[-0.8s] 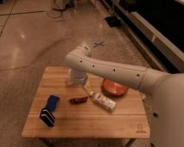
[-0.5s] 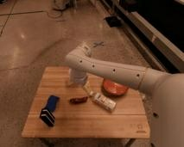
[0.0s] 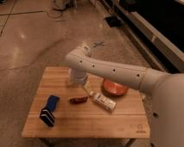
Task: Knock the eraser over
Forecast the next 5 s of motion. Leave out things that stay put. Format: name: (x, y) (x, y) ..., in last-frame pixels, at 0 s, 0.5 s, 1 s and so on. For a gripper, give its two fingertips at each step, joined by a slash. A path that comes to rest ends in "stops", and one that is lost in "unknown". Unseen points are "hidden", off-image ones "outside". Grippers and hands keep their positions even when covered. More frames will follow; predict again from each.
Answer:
black eraser with white stripes: (47, 117) (47, 117) (47, 117) (47, 117) (47, 117) (47, 117) (47, 117) (47, 117) (47, 117) (45, 117) (39, 118)
robot's right gripper: (86, 94)/(68, 85) (86, 94)/(68, 85) (86, 94)/(68, 85) (86, 94)/(68, 85) (82, 101)/(63, 93) (81, 108)/(61, 101) (79, 113)/(59, 108) (78, 118)/(56, 114) (72, 118)/(50, 116) (66, 118)/(42, 117) (61, 117)/(37, 117)

